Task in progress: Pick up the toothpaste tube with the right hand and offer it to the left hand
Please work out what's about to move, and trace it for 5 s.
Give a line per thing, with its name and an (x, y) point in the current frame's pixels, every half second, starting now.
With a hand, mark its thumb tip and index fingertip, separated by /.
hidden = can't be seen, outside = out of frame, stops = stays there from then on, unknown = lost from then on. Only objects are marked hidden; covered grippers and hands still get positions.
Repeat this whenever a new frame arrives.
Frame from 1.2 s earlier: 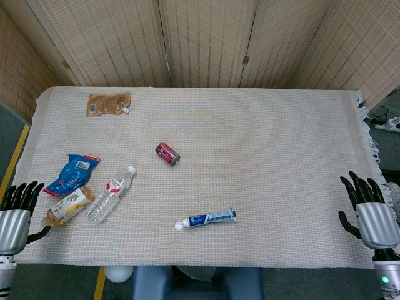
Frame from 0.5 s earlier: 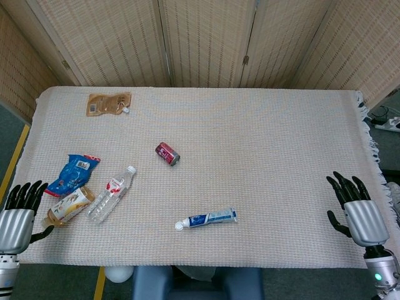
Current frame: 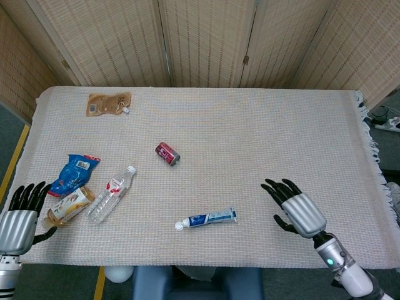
blue and white toothpaste tube: (208, 219) (208, 219) (208, 219) (208, 219) (206, 219) (199, 214) (195, 202) (191, 203) (186, 210) (186, 213) (188, 214)
left robot hand: (57, 227)/(51, 184) (54, 229)/(49, 186) (53, 230)/(47, 187) (53, 231)/(47, 187) (56, 228)/(50, 186) (77, 216)/(75, 175) (119, 206)/(125, 166) (146, 208)/(157, 170) (156, 207)/(166, 168) (158, 208)/(168, 168) (160, 211)/(165, 167)
right robot hand: (274, 215)/(261, 184) (221, 227)/(201, 204) (211, 225)/(195, 209) (211, 224)/(199, 211) (208, 223)/(199, 212) (203, 219)/(196, 207) (200, 208)/(195, 195) (195, 209)/(190, 196) (190, 215)/(184, 202) (188, 218)/(183, 205) (189, 219)/(184, 206)

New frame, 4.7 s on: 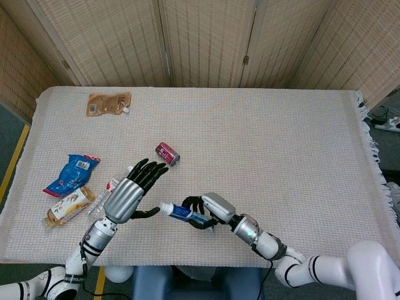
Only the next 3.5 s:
blue and white toothpaste tube: (186, 215) (189, 214) (179, 217) (173, 217) (169, 217) (172, 217) (194, 209) (207, 203)
left robot hand: (160, 208)/(169, 168) (159, 212)/(163, 166) (159, 208)/(172, 166) (168, 211)/(178, 171) (173, 214)/(182, 175) (167, 211)/(176, 171) (143, 200)/(140, 157) (120, 196)/(108, 154)
right robot hand: (188, 220)/(182, 207) (190, 218)/(184, 206) (178, 222)/(173, 209) (171, 221)/(166, 208) (167, 221)/(162, 208) (172, 221)/(166, 208) (196, 213)/(189, 201) (214, 207)/(201, 187)

